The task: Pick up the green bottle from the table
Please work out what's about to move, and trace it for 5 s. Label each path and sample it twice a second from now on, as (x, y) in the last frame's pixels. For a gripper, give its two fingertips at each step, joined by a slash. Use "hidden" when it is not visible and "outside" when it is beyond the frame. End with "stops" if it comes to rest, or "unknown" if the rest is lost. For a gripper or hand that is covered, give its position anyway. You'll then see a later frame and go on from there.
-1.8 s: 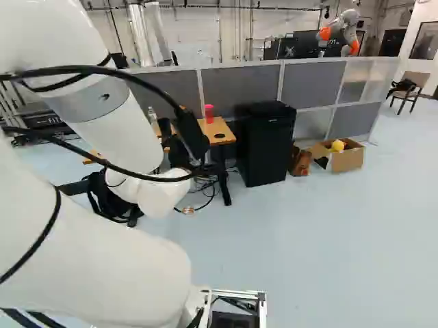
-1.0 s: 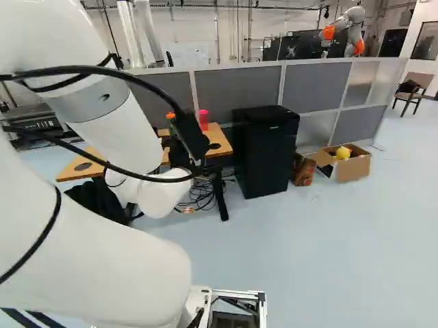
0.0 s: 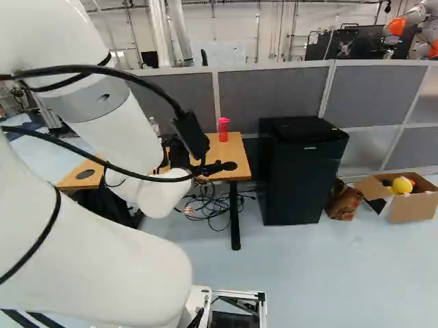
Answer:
black robot gripper: (175, 163)/(218, 163) (175, 163)/(218, 163) (178, 159)/(219, 159) (180, 154)/(218, 154) (182, 148)/(218, 148) (184, 143)/(217, 143) (186, 139)/(216, 139) (187, 137)/(215, 137) (188, 137)/(214, 137) (190, 140)/(215, 140) (196, 142)/(211, 142)

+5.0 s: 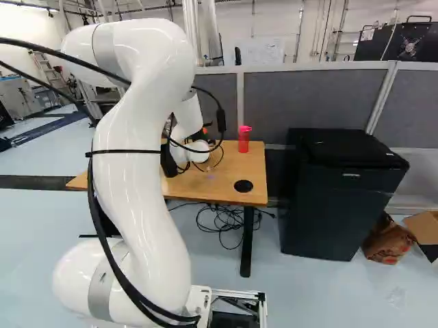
green bottle with orange cap: (204, 145) (203, 144) (203, 140) (202, 136) (201, 133) (200, 129) (199, 133) (198, 136) (196, 139) (196, 142) (196, 148)
black robot gripper: (196, 142)/(211, 142) (196, 141)/(211, 141) (194, 137)/(210, 137) (193, 134)/(209, 134) (192, 131)/(209, 130) (191, 127)/(208, 126) (189, 131)/(207, 130) (188, 134)/(207, 133) (186, 137)/(206, 136) (186, 140)/(206, 139) (186, 146)/(207, 146)

